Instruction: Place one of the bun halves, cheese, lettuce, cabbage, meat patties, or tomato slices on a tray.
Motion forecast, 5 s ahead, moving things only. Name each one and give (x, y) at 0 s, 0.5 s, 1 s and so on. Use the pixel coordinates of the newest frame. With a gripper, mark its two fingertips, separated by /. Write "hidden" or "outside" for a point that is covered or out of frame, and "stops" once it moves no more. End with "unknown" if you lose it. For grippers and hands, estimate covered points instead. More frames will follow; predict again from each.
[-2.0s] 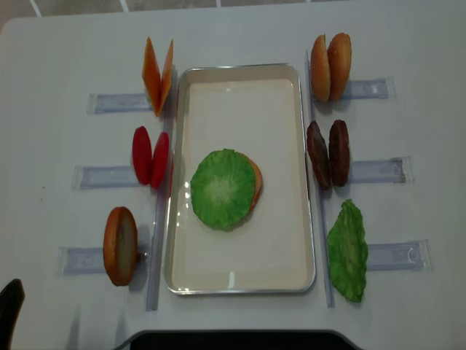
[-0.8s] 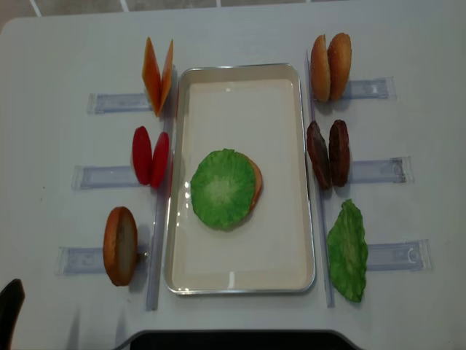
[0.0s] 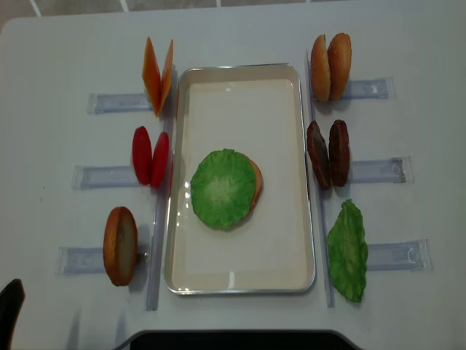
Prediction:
red tomato slice: (159, 160) (159, 160) (159, 160) (159, 160) (159, 160) (159, 160) (159, 158) (158, 150) (182, 135) (232, 130) (237, 147)
black robot gripper: (0, 283)/(17, 279) (0, 293)/(15, 288) (25, 176)/(69, 169) (70, 116)/(113, 111) (124, 133)/(168, 121) (144, 148)/(184, 138) (152, 169)/(181, 164) (155, 156)/(163, 154) (175, 143)/(183, 140) (222, 141)/(230, 136) (226, 158)/(234, 153)

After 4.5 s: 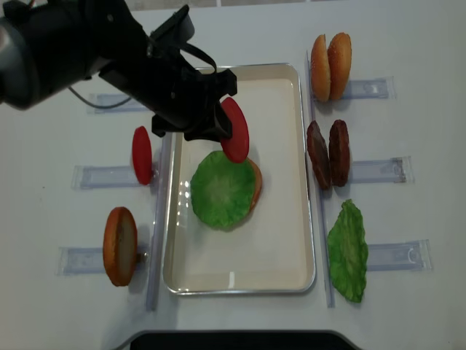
red tomato slice: (234, 130) (237, 148) (240, 166) (242, 172) (237, 178) (233, 182) stops
black robot gripper: (224, 141)/(232, 136) (226, 158)/(234, 153) (228, 175)/(237, 170) (225, 183)/(238, 177) (221, 179)/(243, 170) (215, 170)/(244, 160) (190, 141)/(222, 135) (127, 97)/(167, 95) (59, 83)/(106, 84) (28, 161)/(66, 158) (9, 266)/(33, 259)

